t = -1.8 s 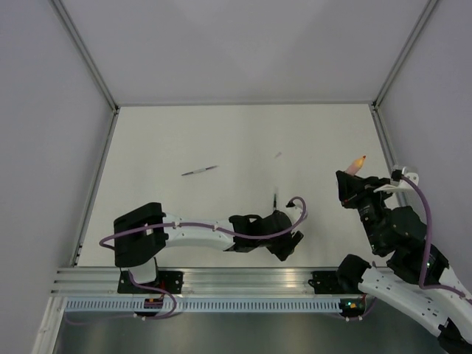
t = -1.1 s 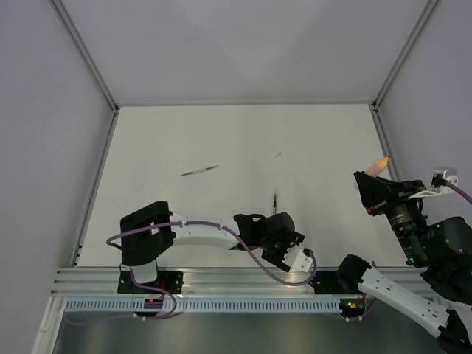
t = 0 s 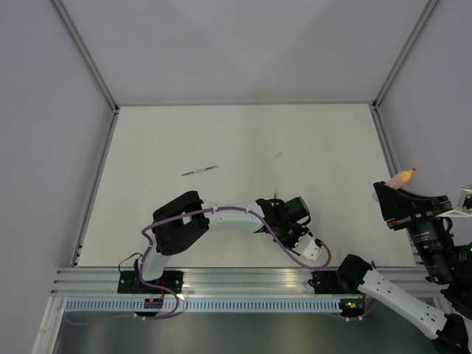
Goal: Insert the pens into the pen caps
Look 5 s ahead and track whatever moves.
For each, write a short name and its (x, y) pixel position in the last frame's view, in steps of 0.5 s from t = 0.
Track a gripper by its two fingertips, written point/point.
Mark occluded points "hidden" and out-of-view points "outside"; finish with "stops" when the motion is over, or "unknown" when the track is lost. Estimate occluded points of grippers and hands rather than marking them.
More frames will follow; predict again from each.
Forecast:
orange highlighter body: (394, 184) (390, 185) (344, 196) (289, 211) (268, 213) (252, 208) (245, 209) stops
orange highlighter cap: hidden hidden hidden (253, 183) (239, 189) (236, 191) (241, 189) (243, 193) (245, 194) (247, 195) (246, 199)
robot's left gripper: (296, 241)/(292, 247) (295, 241)/(293, 244) (273, 210)/(273, 213) (256, 178)/(256, 182) (240, 186)/(239, 190) (239, 185)/(238, 190) (244, 184)/(243, 188) (247, 189)/(245, 194) (246, 193)/(244, 199) (247, 190)/(241, 213) (229, 164)/(231, 191)
robot's right gripper: (377, 180)/(379, 180) (375, 182)/(377, 182) (345, 188)/(347, 187) (274, 223)/(275, 221) (257, 223)/(257, 220) (241, 217)/(241, 214) (236, 220)/(235, 217) (236, 216)/(236, 213) (236, 219)/(236, 215) (237, 213)/(236, 210) (240, 219)/(240, 215)

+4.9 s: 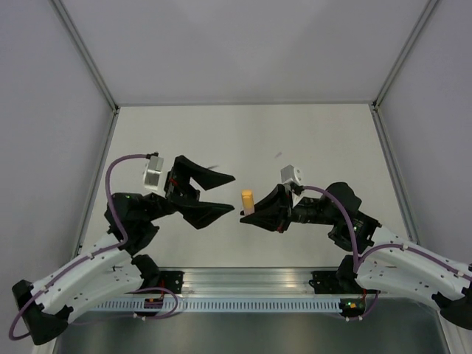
orange highlighter body: (249, 208) (246, 211) (246, 213) (247, 216) (248, 218) (249, 218) (249, 216) (248, 214) (249, 211) (247, 206) (244, 200)
orange highlighter cap: (247, 198) (243, 202) (244, 204) (244, 207) (246, 209) (248, 210) (248, 208) (246, 206) (246, 203) (244, 197) (241, 191)
robot's left gripper: (234, 177)/(234, 204) (252, 162)/(253, 164) (257, 173)/(261, 190) (249, 168)/(253, 189) (252, 182)/(252, 198) (254, 199)/(253, 200) (256, 198)/(256, 200) (252, 196)/(252, 198) (252, 193)/(252, 195) (251, 189)/(251, 191) (247, 165)/(248, 172)
robot's right gripper: (240, 217)/(240, 214) (239, 221)/(239, 218) (239, 221)/(239, 218) (240, 226)/(240, 223) (242, 227)/(242, 224) (242, 227)/(242, 224) (243, 224)/(243, 221) (242, 221)/(242, 218) (243, 217)/(244, 214) (245, 213)/(246, 210) (238, 197)/(239, 194)

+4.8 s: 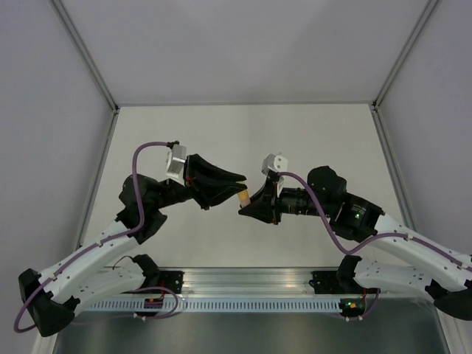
orange highlighter body: (245, 201) (243, 198) (251, 201) (257, 204) (254, 206) (252, 209) stops
orange highlighter cap: (242, 192) (240, 188) (251, 191) (257, 195) (247, 197) (244, 198) stops
robot's left gripper: (247, 179)/(248, 184) (225, 143)/(240, 165) (207, 185)/(228, 192) (198, 182)/(220, 189) (194, 181)/(215, 188) (193, 182)/(214, 188) (191, 182)/(212, 188) (191, 181)/(212, 188) (190, 182)/(210, 189) (193, 182)/(213, 190) (198, 184)/(217, 192)
robot's right gripper: (239, 207)/(240, 204) (238, 207)/(239, 205) (246, 211)/(248, 211) (251, 211)/(255, 211) (257, 207)/(265, 208) (267, 142)/(276, 145) (283, 155)/(290, 159) (281, 142)/(289, 143) (272, 137)/(281, 130) (268, 150)/(274, 141) (273, 155)/(278, 146)

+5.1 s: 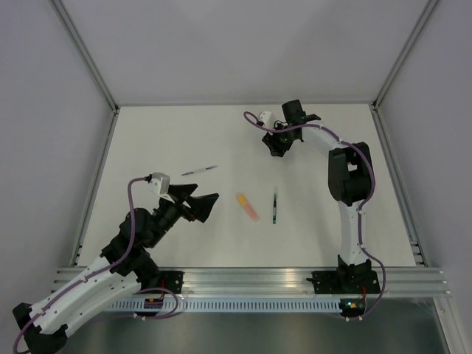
thin purple and white pen: (199, 170) (199, 170) (199, 170) (199, 170) hidden (199, 170) (199, 170) (199, 170) (199, 170) (197, 172) (204, 182)
robot's left gripper: (198, 184)/(217, 193) (201, 185)/(219, 194) (201, 185)/(219, 194) (202, 184)/(220, 193) (213, 164)/(236, 170) (197, 155)/(212, 137) (197, 172)/(202, 153) (199, 177)/(202, 162) (202, 174)/(203, 166) (200, 173)/(200, 173) (203, 178)/(203, 178)
robot's right gripper: (273, 155)/(278, 146) (273, 156)/(277, 147) (273, 154)/(276, 149) (275, 152)/(275, 152) (280, 155)/(280, 155) (285, 141)/(285, 141) (285, 157)/(285, 157) (285, 152)/(285, 152) (285, 155)/(285, 155) (284, 156)/(284, 156) (279, 157)/(279, 157)

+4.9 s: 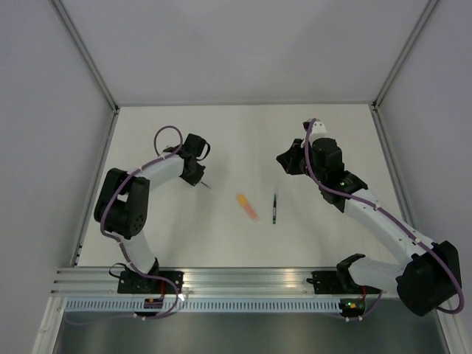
thin purple and white pen: (197, 179) (231, 191) (242, 200) (245, 206) (246, 209) stops
small translucent pen cap: hidden hidden hidden (274, 164) (266, 171) (255, 177) (251, 178) (250, 179) stops
robot's left gripper: (199, 180)/(199, 180) (232, 193)/(232, 193) (243, 205)/(243, 205) (246, 211)/(246, 211) (247, 212)/(247, 212) stops
robot's right gripper: (279, 157)/(280, 157) (270, 160)/(270, 160) (276, 159)/(276, 159) (276, 163)/(276, 163) (265, 172)/(265, 172) (254, 178)/(254, 178) (250, 179)/(251, 179) stops

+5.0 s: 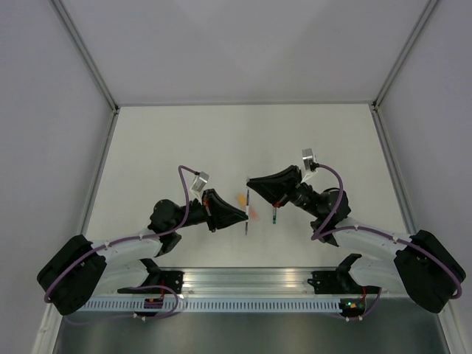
thin purple and white pen: (247, 212) (245, 212) (242, 212) (238, 210) (236, 208) (233, 207) (232, 204) (235, 198) (233, 198) (232, 198) (236, 200)
small translucent pen cap: (248, 181) (245, 186) (243, 187) (237, 186) (233, 187) (229, 187) (229, 184) (231, 179) (228, 180) (227, 180) (232, 183)
robot's left gripper: (248, 215)/(248, 215) (246, 215)/(246, 215) (243, 214)/(243, 214) (241, 214)/(241, 214) (237, 211)/(237, 211) (235, 211)/(235, 211) (232, 208)/(233, 211) (224, 199)/(229, 213) (222, 158)/(230, 166) (227, 169)/(234, 173) (237, 179)/(237, 179)
robot's right gripper: (248, 181)/(248, 181) (245, 185)/(245, 185) (243, 188)/(243, 188) (239, 189)/(239, 188) (235, 199)/(235, 191) (225, 205)/(225, 199) (222, 204)/(222, 204) (228, 194)/(228, 194) (225, 194)/(225, 194) (225, 195)/(225, 195) (229, 195)/(229, 195)

